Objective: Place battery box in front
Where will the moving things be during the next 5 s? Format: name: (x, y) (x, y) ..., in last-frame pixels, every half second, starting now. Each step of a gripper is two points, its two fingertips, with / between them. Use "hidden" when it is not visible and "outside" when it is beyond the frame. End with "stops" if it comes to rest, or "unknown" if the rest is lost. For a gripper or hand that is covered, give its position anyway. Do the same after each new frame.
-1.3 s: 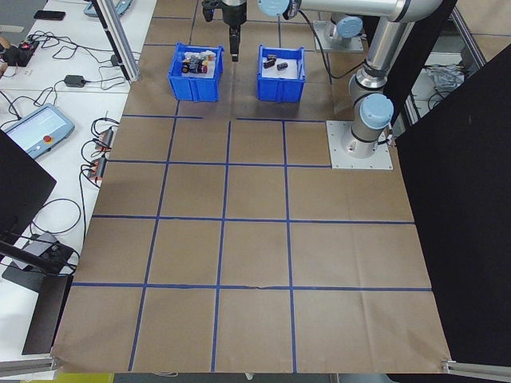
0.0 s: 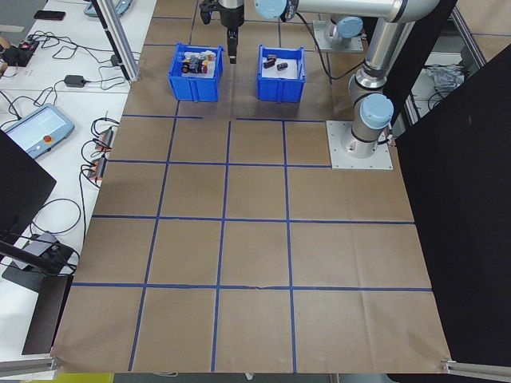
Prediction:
blue bin with colorful push buttons: (196, 73) (196, 73) (196, 73) (196, 73) (196, 73) (196, 73) (196, 72) (196, 72) (196, 72) (198, 58) (201, 33)
right gripper: (232, 64)/(232, 56) (239, 65)/(235, 55) (246, 66)/(238, 54) (253, 67)/(240, 53) (278, 63)/(261, 54) (304, 58)/(283, 55) (310, 58)/(290, 57) (305, 61)/(290, 59) (301, 64)/(291, 62) stops
left gripper: outside outside outside outside outside (208, 54)/(231, 55) (209, 55)/(228, 55) (211, 56)/(225, 56) (213, 56)/(221, 56) (214, 43)/(220, 43) (215, 19)/(221, 19)

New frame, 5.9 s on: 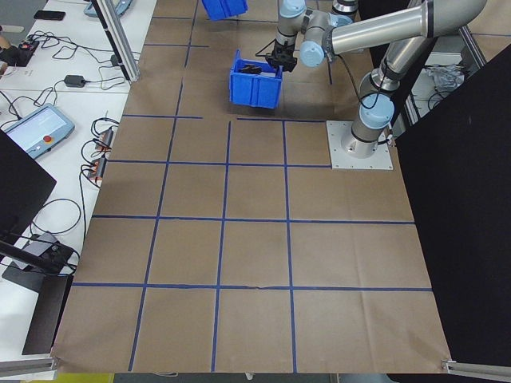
blue bin with black batteries: (256, 81) (224, 76) (199, 71) (191, 64) (189, 63) (190, 66) (192, 69) stops
blue bin with colorful push buttons: (223, 2) (231, 2) (240, 2) (250, 3) (256, 12) (260, 23) (264, 35) (265, 45) (264, 53) (264, 61) (267, 64)
right gripper: (283, 73)/(279, 71) (252, 70)/(247, 68) (226, 65)/(221, 64) (214, 58)/(209, 56) (214, 56)/(206, 52) (221, 57)/(208, 50) (227, 58)/(210, 48) (234, 63)/(221, 49) (238, 65)/(234, 53) (239, 62)/(239, 54) (239, 60)/(239, 52)
left gripper: outside outside outside outside outside outside (283, 24)/(288, 23) (282, 27)/(287, 26) (281, 34)/(286, 34) (281, 41)/(287, 41) (279, 41)/(291, 44)

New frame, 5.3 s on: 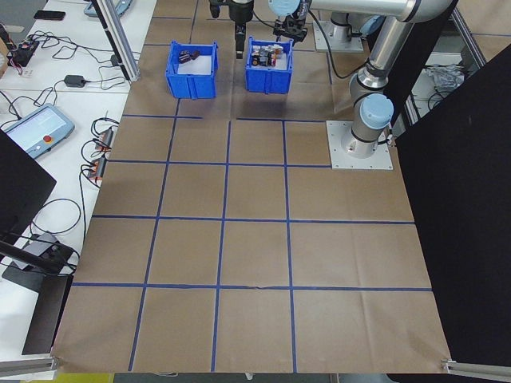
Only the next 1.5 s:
left gripper: (278, 41)/(293, 46) (271, 26)/(288, 35) (266, 16)/(284, 27) outside

